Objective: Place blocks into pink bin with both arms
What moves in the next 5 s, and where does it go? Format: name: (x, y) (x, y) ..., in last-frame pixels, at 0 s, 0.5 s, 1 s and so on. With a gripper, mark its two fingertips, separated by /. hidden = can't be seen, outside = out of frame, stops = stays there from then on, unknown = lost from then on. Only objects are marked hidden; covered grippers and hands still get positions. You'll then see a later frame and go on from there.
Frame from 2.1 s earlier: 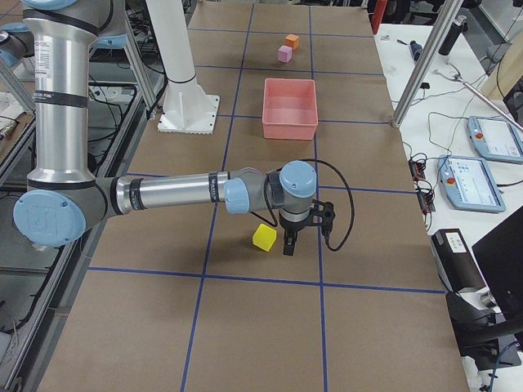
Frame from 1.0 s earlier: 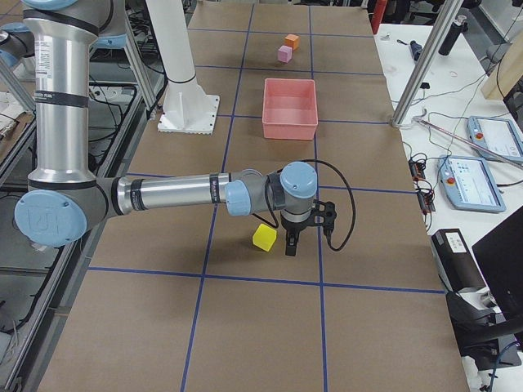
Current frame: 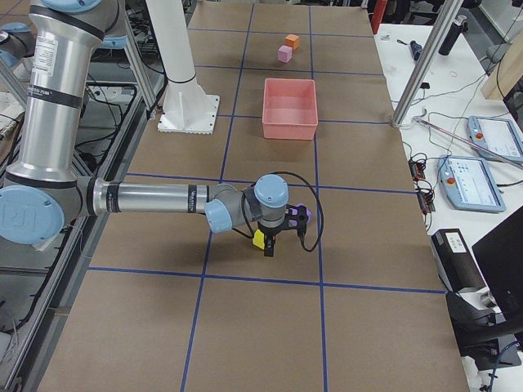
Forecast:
yellow block: (265, 238) (265, 238) (265, 238) (265, 238) (265, 238) (276, 217) (289, 192) (292, 164) (288, 134) (285, 107) (287, 112)
robot's left gripper: outside/(288, 0) outside/(288, 0) outside/(289, 0) outside outside (294, 2)/(292, 8) (293, 22)/(290, 27) (289, 40)/(284, 47) (286, 47)/(280, 54) (287, 49)/(282, 56) (285, 55)/(283, 59)
robot's right gripper: (272, 226)/(271, 251) (275, 227)/(268, 249) (281, 227)/(270, 247) (277, 225)/(266, 245) (271, 228)/(263, 244) (276, 209)/(270, 221) (299, 173)/(295, 186) (307, 130)/(304, 141) (295, 108)/(293, 118) (285, 103)/(283, 113) (285, 105)/(283, 115)

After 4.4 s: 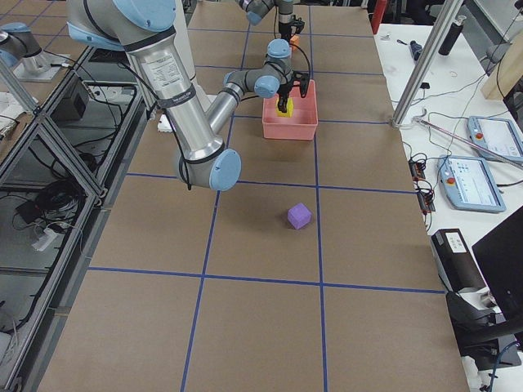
yellow block: (284, 107) (286, 111) (288, 115) stops
purple block: (299, 216) (299, 216) (299, 216) (299, 216) (299, 216) (299, 216) (299, 216) (299, 215) (300, 212) (302, 173) (304, 118)
pink block: hidden hidden (288, 63) (289, 69) (291, 83) (293, 96) (294, 103) (294, 103) (294, 103) hidden hidden
robot's left gripper: (287, 49)/(282, 56) (286, 54)/(284, 58) (286, 59)/(288, 61) (286, 71)/(290, 74) (287, 80)/(290, 84) (287, 78)/(293, 84) (287, 77)/(293, 83) (288, 74)/(293, 80) (285, 68)/(288, 75) (286, 45)/(283, 53) (299, 25)/(293, 33)
robot's right gripper: (286, 103)/(284, 112) (284, 105)/(282, 115) (295, 97)/(290, 114) (314, 118)/(308, 136) (317, 161)/(309, 178) (312, 196)/(300, 211) (309, 207)/(296, 219) (307, 210)/(295, 222) (306, 205)/(298, 213) (321, 155)/(313, 164) (308, 113)/(302, 121)

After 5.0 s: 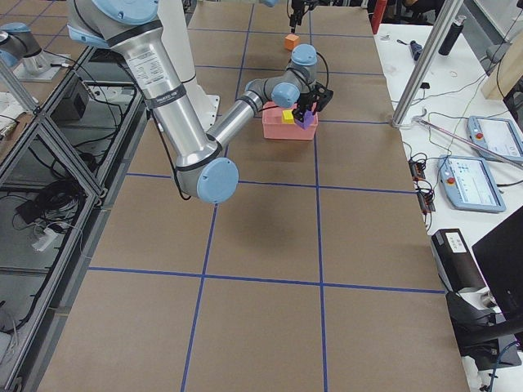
purple block: (304, 118) (291, 110) (278, 103) (274, 110) stops
orange block: (292, 42) (292, 42) (292, 42) (292, 42) (291, 42) (291, 43) (290, 44) (288, 55) (284, 74) (280, 92) (279, 100)
robot's left gripper: (299, 26)/(293, 33) (304, 25)/(298, 32) (304, 25)/(299, 32) (299, 28)/(294, 34) (298, 34)/(292, 40) (294, 38)/(288, 44) (291, 41)/(287, 45) (292, 42)/(289, 44) (285, 61)/(285, 63) (280, 76)/(279, 78) (281, 70)/(281, 75)
robot's right gripper: (309, 113)/(302, 121) (290, 94)/(283, 102) (281, 97)/(275, 104) (278, 91)/(267, 105) (288, 91)/(277, 106) (296, 93)/(285, 109) (305, 105)/(295, 122) (303, 133)/(295, 151) (296, 157)/(291, 176) (295, 161)/(290, 180) (295, 162)/(290, 180)

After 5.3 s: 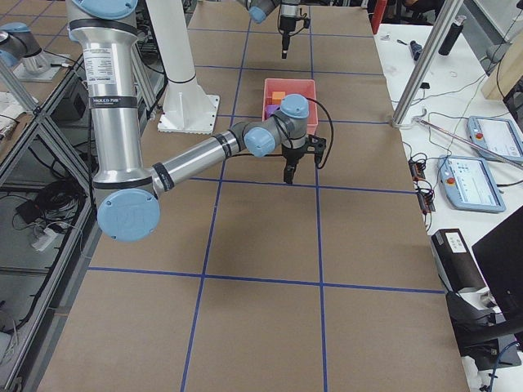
robot's left gripper: (283, 58)/(283, 61) (290, 27)/(287, 31) (296, 5)/(292, 11) outside/(292, 4) outside outside stops
robot's right gripper: (295, 163)/(290, 182) (293, 188)/(289, 209) (285, 216)/(283, 242) (283, 223)/(282, 250) (287, 228)/(286, 255) (290, 230)/(288, 257) (296, 230)/(295, 256) (295, 227)/(293, 253) (290, 229)/(288, 255) (284, 234)/(281, 260) (283, 233)/(280, 259)

